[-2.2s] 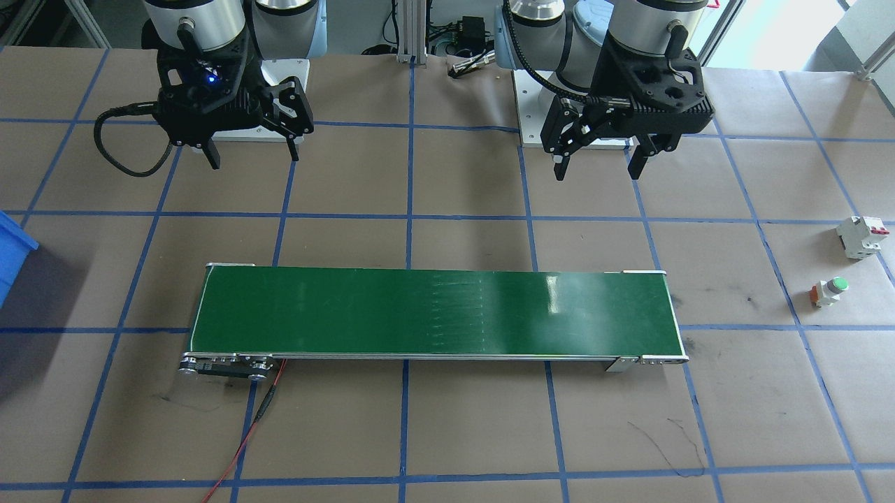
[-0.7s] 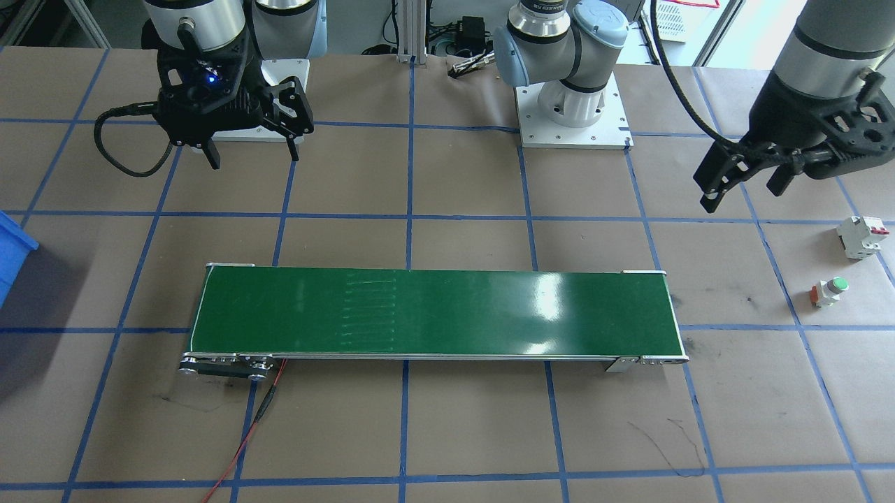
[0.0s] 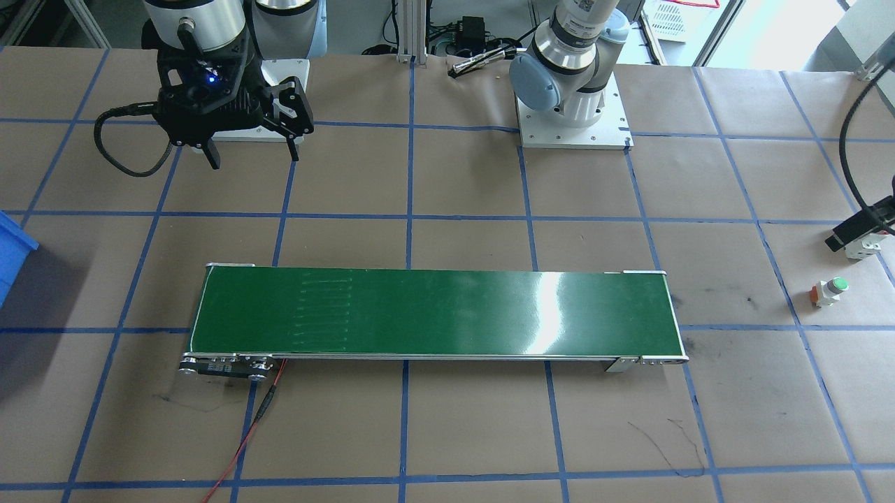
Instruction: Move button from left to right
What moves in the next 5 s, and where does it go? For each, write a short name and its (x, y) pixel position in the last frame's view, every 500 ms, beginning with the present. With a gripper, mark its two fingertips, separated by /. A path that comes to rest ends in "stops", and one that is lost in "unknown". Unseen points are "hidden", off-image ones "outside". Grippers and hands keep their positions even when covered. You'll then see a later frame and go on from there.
green-capped push button: (829, 292) (829, 292) (829, 292) (829, 292) (829, 292) (831, 292) (835, 290) (839, 289) (831, 284) (800, 272) (743, 266)
robot's left gripper: (876, 228)/(833, 246) (894, 279)/(845, 282) (877, 296)/(827, 290) (875, 303)/(827, 293) (872, 304)/(824, 292) (867, 299)/(823, 287) (837, 292)/(824, 289) (832, 290)/(831, 290) (849, 283)/(849, 283) (844, 264)/(844, 264) (730, 263)/(730, 263)

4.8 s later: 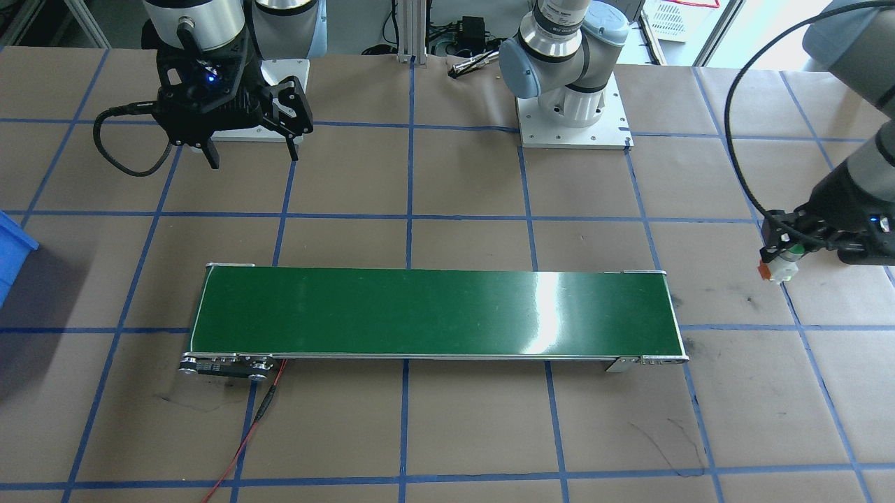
green-capped push button: (780, 264) (679, 270) (622, 277) (607, 285) (610, 294) (601, 300) (582, 305) (555, 307) (521, 307) (490, 306) (458, 306)
robot's left gripper: (778, 259)/(778, 259) (660, 266)/(660, 266) (617, 269)/(617, 269) (605, 276)/(605, 276) (610, 285)/(610, 285) (636, 292)/(587, 292) (612, 318)/(564, 318) (585, 304)/(534, 305) (623, 253)/(559, 254) (664, 178)/(587, 181) (671, 163)/(592, 167)
robot's right gripper: (293, 156)/(219, 164) (293, 156)/(219, 164) (293, 156)/(219, 164) (293, 157)/(219, 164) (293, 156)/(219, 164) (293, 157)/(219, 164) (293, 156)/(219, 164) (293, 156)/(219, 164) (291, 157)/(218, 164) (289, 172)/(217, 178) (289, 225)/(226, 229)

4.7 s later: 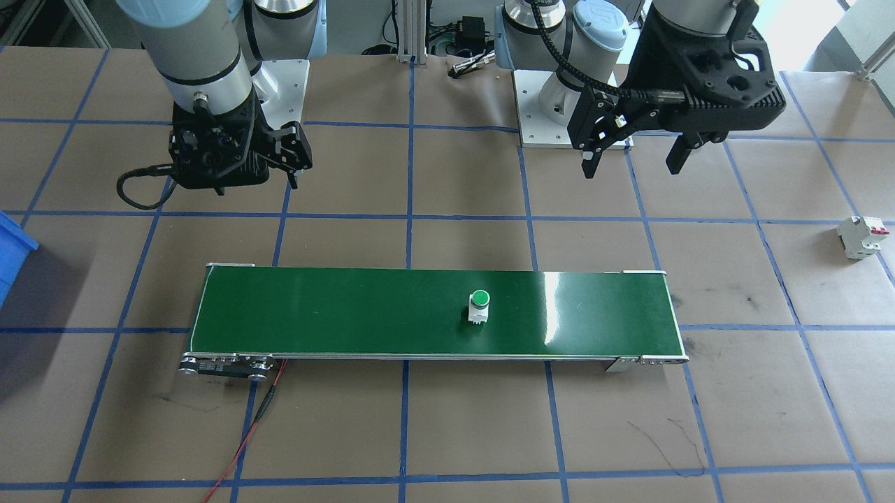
green-capped push button: (478, 306) (446, 306) (414, 306) (381, 306) (349, 306) (317, 306) (290, 306) (253, 311) (203, 326) hidden hidden
robot's left gripper: (669, 168)/(591, 172) (671, 162)/(592, 166) (670, 157)/(590, 160) (667, 155)/(587, 157) (658, 166)/(578, 168) (658, 157)/(576, 158) (656, 147)/(572, 148) stops
robot's right gripper: (292, 184)/(224, 189) (287, 255)/(226, 259) (284, 293)/(228, 298) (285, 290)/(231, 296) (303, 287)/(251, 290) (319, 296)/(270, 296) (287, 309)/(269, 308) (274, 308)/(260, 307) (198, 327)/(183, 327) (24, 321)/(10, 323) outside

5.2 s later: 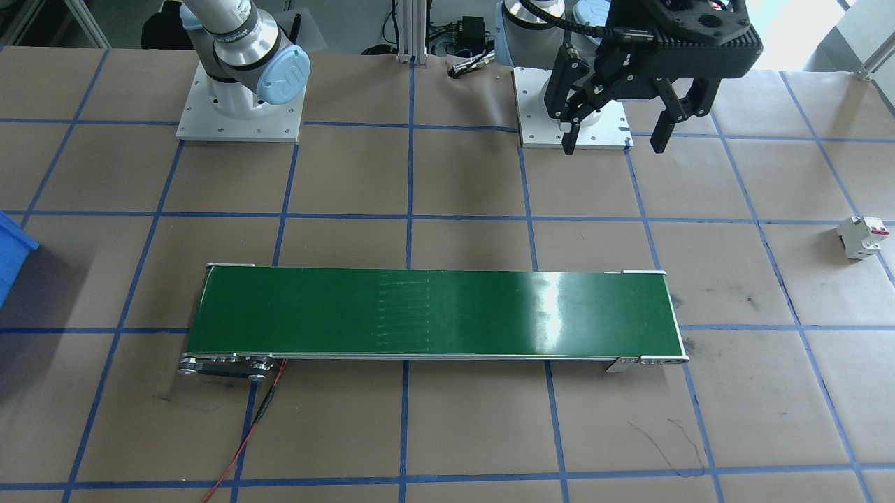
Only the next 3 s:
robot's left gripper: (654, 146)/(571, 148) (656, 145)/(574, 147) (658, 150)/(576, 153) (644, 167)/(567, 170) (647, 170)/(568, 172) (639, 139)/(559, 136) (626, 146)/(550, 142)
robot's right gripper: outside outside outside outside outside (60, 172)/outside (191, 163)/(114, 160)

